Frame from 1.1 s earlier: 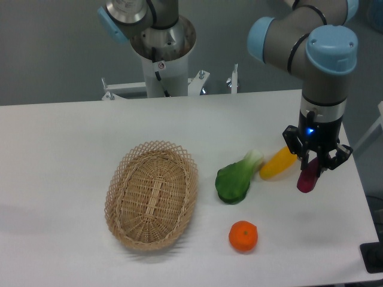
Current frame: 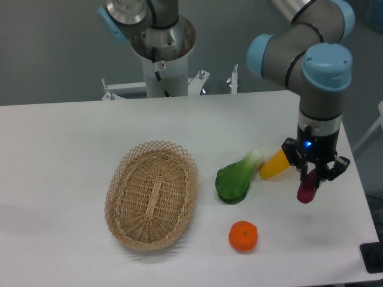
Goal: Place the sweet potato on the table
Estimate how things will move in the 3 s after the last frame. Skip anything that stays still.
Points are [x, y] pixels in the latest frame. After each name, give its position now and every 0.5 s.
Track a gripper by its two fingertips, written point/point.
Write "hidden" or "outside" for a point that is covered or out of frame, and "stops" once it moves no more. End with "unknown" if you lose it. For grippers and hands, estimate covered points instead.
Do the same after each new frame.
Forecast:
purple sweet potato: [309, 186] [296, 209] [278, 212] [270, 207] [279, 214] [294, 216] [291, 216]
gripper: [317, 184]/[306, 179] [302, 207]/[292, 204] [282, 210]/[272, 207] [276, 206]/[266, 203] [291, 208]/[259, 198] [314, 209]/[277, 201] [340, 195]/[299, 185]

